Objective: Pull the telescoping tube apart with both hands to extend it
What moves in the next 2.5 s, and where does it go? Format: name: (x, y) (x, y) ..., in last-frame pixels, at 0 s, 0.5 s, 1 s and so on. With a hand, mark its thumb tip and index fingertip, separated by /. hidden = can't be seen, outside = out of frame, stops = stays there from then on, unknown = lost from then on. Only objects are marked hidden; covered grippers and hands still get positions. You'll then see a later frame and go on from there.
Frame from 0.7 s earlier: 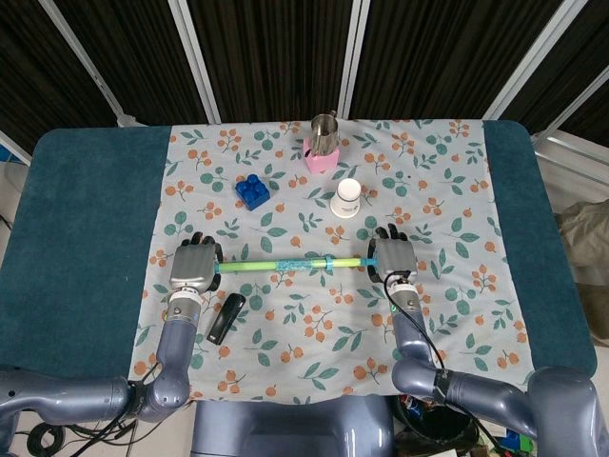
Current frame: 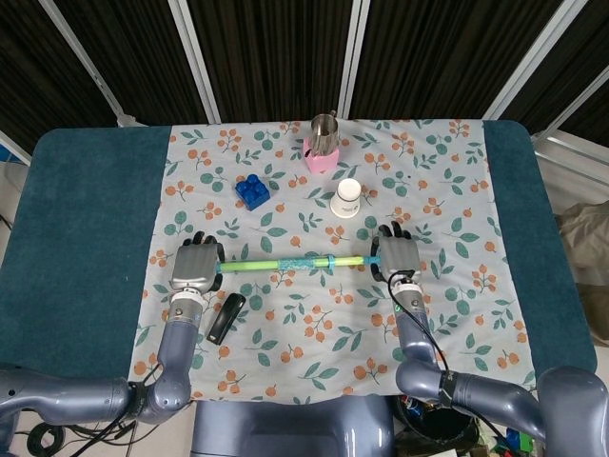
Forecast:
green and blue telescoping tube: (297, 264) (298, 263) (301, 260) (303, 254) (309, 251) (313, 249)
left robot hand: (220, 274)/(223, 260) (217, 274)/(220, 260) (205, 272)/(207, 259) (179, 268)/(180, 253) (175, 265)/(177, 250) (175, 264)/(176, 249)
right robot hand: (373, 266)/(373, 253) (375, 265)/(375, 253) (393, 261)/(393, 248) (428, 255)/(429, 242) (443, 251)/(445, 238) (450, 249)/(452, 237)

